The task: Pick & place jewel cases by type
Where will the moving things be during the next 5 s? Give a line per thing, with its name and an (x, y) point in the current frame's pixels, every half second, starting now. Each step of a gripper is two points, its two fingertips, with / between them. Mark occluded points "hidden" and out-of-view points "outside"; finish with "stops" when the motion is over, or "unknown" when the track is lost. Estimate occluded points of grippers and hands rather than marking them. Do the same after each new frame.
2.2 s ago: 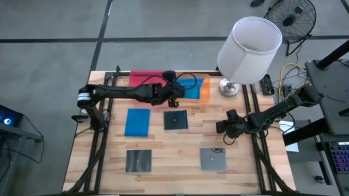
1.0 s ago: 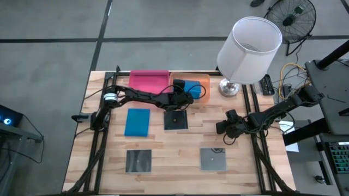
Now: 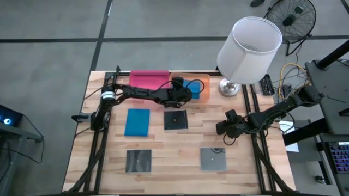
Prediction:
robot's left gripper: (180, 85)/(180, 89) (183, 82)/(184, 89) (174, 85)/(176, 92) (161, 81)/(166, 87) (148, 85)/(153, 91) (137, 92)/(142, 97) (131, 101)/(136, 106) (143, 99)/(145, 104) (139, 104)/(142, 107) (134, 113)/(139, 114) (131, 120)/(136, 120)
robot's right gripper: (219, 123)/(219, 123) (219, 123)/(219, 123) (219, 123)/(219, 123) (218, 123)/(218, 123) (216, 123)/(216, 123) (208, 121)/(208, 121) (203, 110)/(203, 110) (188, 109)/(188, 109) (163, 114)/(163, 114) (150, 117)/(150, 117) (147, 117)/(147, 117)

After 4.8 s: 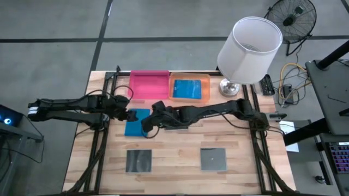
blue plastic disc case: (137, 122) (137, 122) (137, 122) (137, 122) (137, 122) (137, 122) (138, 123) (142, 123) (144, 123) stops
robot's left gripper: (132, 118)/(137, 119) (127, 122)/(132, 122) (127, 120)/(131, 120) (128, 118)/(133, 118) (126, 118)/(131, 117) (125, 119)/(131, 119) (126, 121)/(132, 121) (132, 122)/(138, 122) (133, 123)/(139, 123) (136, 123)/(141, 122) (136, 123)/(141, 123)
robot's right gripper: (148, 117)/(148, 117) (147, 117)/(148, 116) (146, 119)/(148, 119) (147, 119)/(147, 119) (150, 119)/(150, 119) (150, 121)/(150, 121) (150, 121)/(150, 121) (158, 122)/(158, 122) (159, 123)/(159, 123) (158, 126)/(158, 126) (161, 129)/(161, 129)

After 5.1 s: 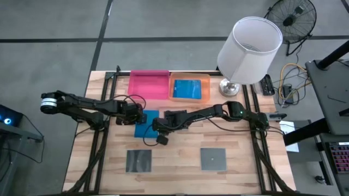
blue plastic disc case: (147, 124) (146, 124) (147, 124) (149, 124) (152, 124) (155, 125) (156, 125) stops
black CD jewel case: (176, 120) (176, 120) (176, 120) (178, 120) (182, 121) (187, 122) stops
robot's left gripper: (136, 123)/(141, 123) (133, 124)/(138, 124) (134, 124)/(140, 124) (138, 124)/(144, 124) (146, 124)/(151, 123) (146, 124)/(151, 124) (145, 121)/(150, 121) (143, 120)/(148, 121) (142, 121)/(147, 122) (145, 121)/(149, 122) (149, 121)/(153, 122)
robot's right gripper: (161, 129)/(161, 129) (160, 130)/(160, 130) (159, 131)/(159, 131) (159, 131)/(159, 131) (158, 130)/(158, 130) (158, 130)/(158, 130) (163, 127)/(163, 127) (165, 132)/(165, 132) (169, 134)/(169, 134) stops

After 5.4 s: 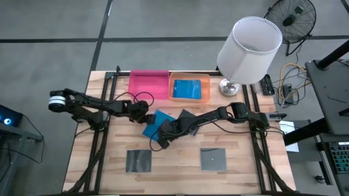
blue plastic disc case: (159, 125) (158, 124) (156, 122) (157, 121) (158, 120) (161, 116) (165, 104) (170, 87) (179, 73) (186, 72) (186, 78)
robot's left gripper: (151, 123)/(155, 123) (152, 122)/(156, 123) (153, 126)/(157, 126) (154, 124)/(156, 124) (155, 124)/(155, 124) (159, 119)/(159, 119) (161, 108)/(161, 108) (165, 89)/(165, 89) (178, 76)/(178, 76) (182, 71)/(182, 71) (181, 74)/(181, 74)
robot's right gripper: (168, 134)/(168, 134) (169, 134)/(169, 134) (167, 133)/(167, 133) (167, 133)/(167, 133) (167, 134)/(167, 134) (168, 128)/(168, 128) (175, 126)/(175, 126) (195, 125)/(195, 125) (206, 125)/(206, 125) (215, 128)/(215, 128) (219, 128)/(219, 128)

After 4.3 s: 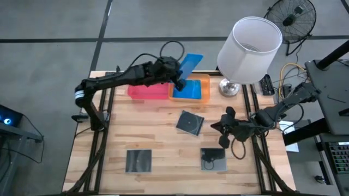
blue plastic disc case: (185, 70) (186, 76) (187, 81) (188, 83) (190, 85) (188, 88) (187, 88) stops
robot's left gripper: (181, 71)/(181, 71) (182, 73)/(182, 73) (183, 77)/(183, 77) (186, 79)/(186, 79) (187, 84)/(187, 84) (183, 87)/(183, 87) (184, 87)/(184, 87) (183, 88)/(183, 92) (182, 86)/(183, 95) (180, 90)/(181, 100) (183, 82)/(186, 92)
robot's right gripper: (211, 126)/(211, 126) (218, 128)/(218, 128) (219, 128)/(219, 128) (219, 128)/(219, 128) (219, 128)/(219, 128) (219, 128)/(219, 128) (219, 128)/(219, 128) (218, 128)/(218, 128) (218, 128)/(218, 128) stops

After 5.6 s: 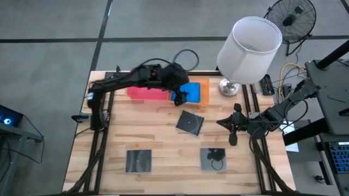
robot's left gripper: (183, 82)/(187, 93) (168, 90)/(171, 101) (157, 113)/(156, 124) (157, 119)/(157, 127) (160, 116)/(160, 124) (159, 121)/(158, 128) (164, 122)/(166, 127) (167, 121)/(172, 123) (163, 119)/(168, 122) (162, 114)/(168, 116) (164, 119)/(171, 121)
robot's right gripper: (217, 122)/(217, 122) (214, 122)/(214, 122) (213, 122)/(213, 122) (211, 127)/(211, 125) (210, 133)/(210, 123) (208, 127)/(208, 119) (208, 124)/(208, 117) (203, 126)/(204, 120) (194, 134)/(196, 127) (192, 130)/(194, 127) (197, 124)/(202, 125)

